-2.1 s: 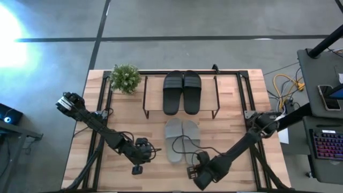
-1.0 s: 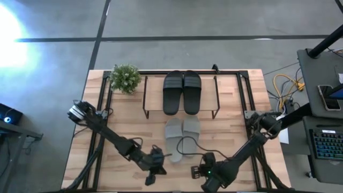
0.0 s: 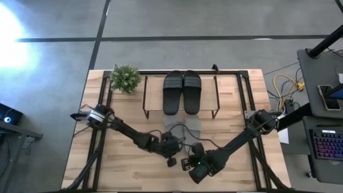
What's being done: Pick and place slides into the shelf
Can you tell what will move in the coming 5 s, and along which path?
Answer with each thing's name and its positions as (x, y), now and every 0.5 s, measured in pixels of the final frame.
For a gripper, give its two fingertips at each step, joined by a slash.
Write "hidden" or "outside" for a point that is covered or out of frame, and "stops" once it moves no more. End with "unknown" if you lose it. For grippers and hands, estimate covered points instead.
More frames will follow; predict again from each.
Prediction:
grey slide sandal: (172, 127) (172, 121) (172, 121) (172, 121) (172, 121) (172, 121) (172, 121) (175, 121) (178, 122) stops
grey slide sandal: (192, 134) (192, 134) (192, 132) (192, 125) (191, 117) (191, 116) stops
robot's left gripper: (181, 149)/(181, 149) (173, 145)/(173, 145) (154, 136)/(154, 136) (150, 133)/(150, 133) (152, 134)/(152, 134) (156, 135)/(156, 135) (161, 122)/(161, 122) (167, 122)/(167, 122) (164, 123)/(164, 123) (149, 135)/(149, 135) (148, 139)/(148, 139)
robot's right gripper: (189, 159)/(189, 159) (192, 162)/(192, 162) (193, 157)/(193, 157) (191, 139)/(191, 139) (190, 143)/(190, 143) (204, 154)/(204, 154) (204, 151)/(204, 151) (202, 150)/(202, 150) (208, 154)/(208, 154) (208, 138)/(208, 138) (206, 127)/(206, 127)

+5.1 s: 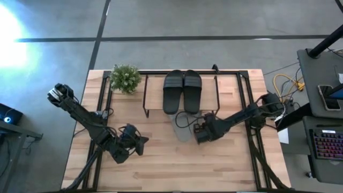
grey slide sandal: (178, 122) (176, 122) (176, 122) (175, 122) (174, 122) (174, 120) (174, 114) (174, 109) stops
robot's left gripper: (148, 139)/(148, 139) (148, 139)/(148, 139) (148, 139)/(148, 139) (148, 139)/(148, 139) (157, 147)/(157, 147) (173, 146)/(173, 146) (175, 128)/(175, 128) (177, 129)/(177, 129) (152, 139)/(152, 139) (147, 141)/(147, 141) (145, 139)/(145, 139)
robot's right gripper: (206, 126)/(206, 126) (197, 124)/(197, 124) (201, 129)/(201, 129) (195, 131)/(195, 131) (201, 146)/(201, 146) (206, 151)/(206, 151) (206, 151)/(206, 151) (206, 150)/(206, 150) (190, 150)/(190, 150) (186, 140)/(186, 140) (187, 136)/(187, 136)

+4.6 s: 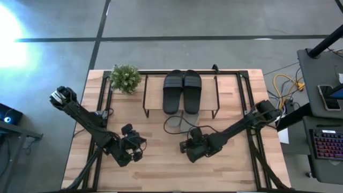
grey slide sandal: (174, 109) (174, 109) (174, 109) (174, 109) (174, 109) (174, 109) (174, 106) (174, 104) stops
wooden shelf with black legs: (182, 94) (182, 94) (182, 94) (182, 94) (182, 94) (182, 94) (182, 98) (183, 101) (179, 105) stops
black slide sandal: (173, 92) (173, 92) (173, 92) (173, 92) (173, 92) (173, 92) (173, 96) (174, 101) (169, 103) stops
black slide sandal: (192, 92) (192, 92) (192, 92) (192, 92) (192, 92) (192, 92) (193, 94) (193, 96) (190, 101) stops
robot's left gripper: (146, 140)/(146, 140) (145, 139)/(145, 139) (145, 139)/(145, 139) (149, 141)/(149, 141) (163, 134)/(163, 134) (173, 137)/(173, 137) (174, 122)/(174, 122) (181, 135)/(181, 135) (175, 136)/(175, 136) (173, 144)/(173, 144) (173, 158)/(173, 158)
robot's right gripper: (186, 141)/(186, 141) (187, 135)/(187, 135) (194, 128)/(194, 128) (185, 131)/(185, 131) (192, 141)/(192, 141) (201, 147)/(201, 147) stops

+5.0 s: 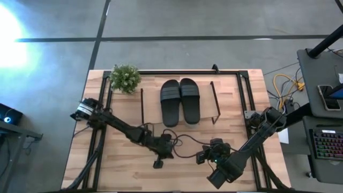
grey slide sandal: (192, 109) (192, 109) (192, 109) (192, 109) (192, 109) (192, 109) (192, 108) (193, 105) stops
wooden shelf with black legs: (180, 104) (180, 104) (181, 103) (185, 99) (186, 98) stops
black slide sandal: (170, 103) (170, 103) (172, 101) (175, 98) (177, 96) stops
black slide sandal: (190, 101) (190, 101) (192, 100) (195, 97) (197, 95) stops
robot's left gripper: (173, 158)/(173, 158) (152, 148)/(152, 148) (150, 129)/(150, 129) (156, 119)/(156, 119) (154, 125)/(154, 125) (143, 130)/(143, 130) (142, 130)/(142, 130) (142, 129)/(142, 129) (143, 130)/(143, 130) (151, 127)/(151, 127) (156, 116)/(156, 116)
robot's right gripper: (203, 146)/(203, 146) (203, 145)/(203, 145) (202, 143)/(202, 143) (201, 144)/(201, 144) (199, 151)/(199, 151) (188, 141)/(188, 141) (187, 132)/(187, 132) (190, 121)/(190, 121) (188, 129)/(188, 129) (190, 148)/(190, 148) (192, 148)/(192, 148)

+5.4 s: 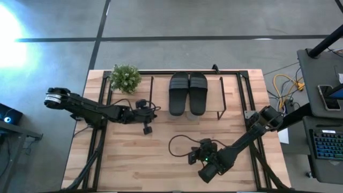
robot's left gripper: (157, 115)/(157, 115) (157, 129)/(157, 129) (167, 127)/(167, 127) (166, 114)/(166, 114) (168, 114)/(168, 114) (173, 112)/(173, 112) (172, 112)/(172, 112) (146, 105)/(146, 105) (145, 99)/(145, 99) (149, 97)/(149, 97) (155, 100)/(155, 100)
robot's right gripper: (192, 148)/(192, 148) (192, 147)/(192, 147) (194, 150)/(194, 150) (201, 157)/(201, 157) (203, 157)/(203, 157) (203, 157)/(203, 157) (202, 156)/(202, 156) (203, 136)/(203, 136) (214, 118)/(214, 118) (218, 117)/(218, 117) (218, 117)/(218, 117)

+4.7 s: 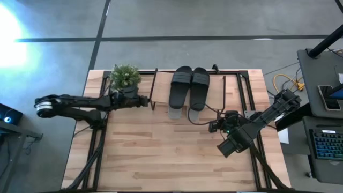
robot's left gripper: (151, 99)/(151, 99) (156, 104)/(156, 104) (153, 106)/(153, 106) (148, 109)/(148, 109) (148, 109)/(148, 109) (149, 109)/(149, 109) (149, 109)/(149, 109) (149, 109)/(149, 109) (147, 117)/(147, 117) (147, 125)/(147, 125) (160, 121)/(160, 121)
robot's right gripper: (218, 117)/(218, 117) (219, 118)/(219, 118) (221, 118)/(221, 118) (230, 121)/(230, 121) (238, 102)/(238, 102) (235, 92)/(235, 92) (228, 88)/(228, 88) (225, 88)/(225, 88) (223, 90)/(223, 90) (210, 128)/(210, 128) (196, 129)/(196, 129)

